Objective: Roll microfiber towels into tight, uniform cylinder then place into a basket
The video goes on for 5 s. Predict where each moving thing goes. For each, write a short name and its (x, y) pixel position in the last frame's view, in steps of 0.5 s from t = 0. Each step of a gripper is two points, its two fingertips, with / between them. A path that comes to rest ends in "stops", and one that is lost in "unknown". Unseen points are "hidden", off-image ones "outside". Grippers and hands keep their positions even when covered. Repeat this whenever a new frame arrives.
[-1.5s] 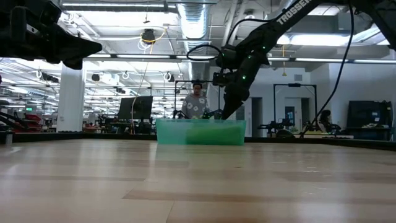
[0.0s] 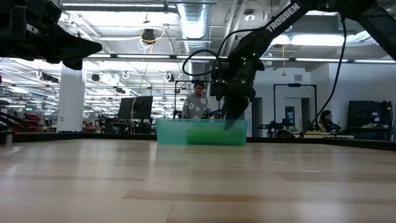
rolled green microfiber towel: (215, 136) (215, 136) (215, 136) (215, 136) (214, 136) (213, 136) (213, 136) (216, 136) (221, 136) (225, 136) (226, 136)
translucent teal plastic basket: (202, 132) (202, 132) (202, 132) (202, 132) (201, 132) (200, 132) (200, 132) (202, 132) (207, 133) (211, 133) (212, 133)
robot's right gripper: (225, 127)/(225, 128) (222, 128)/(222, 128) (222, 127)/(222, 127) (220, 116)/(220, 116) (218, 119)/(218, 119) (228, 129)/(228, 129) (224, 130)/(224, 130) (229, 138)/(229, 138) (231, 137)/(231, 137) (234, 137)/(234, 137) (233, 124)/(234, 124)

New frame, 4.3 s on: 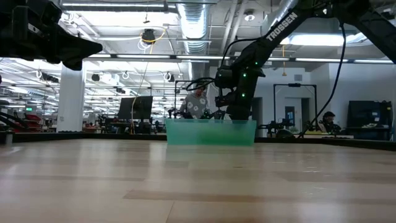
robot's right gripper: (233, 137)/(233, 137) (233, 131)/(233, 131) (233, 111)/(233, 111) (247, 85)/(246, 85) (268, 60)/(268, 60) (290, 67)/(290, 67) (293, 87)/(294, 88) (299, 99)/(300, 99) stops

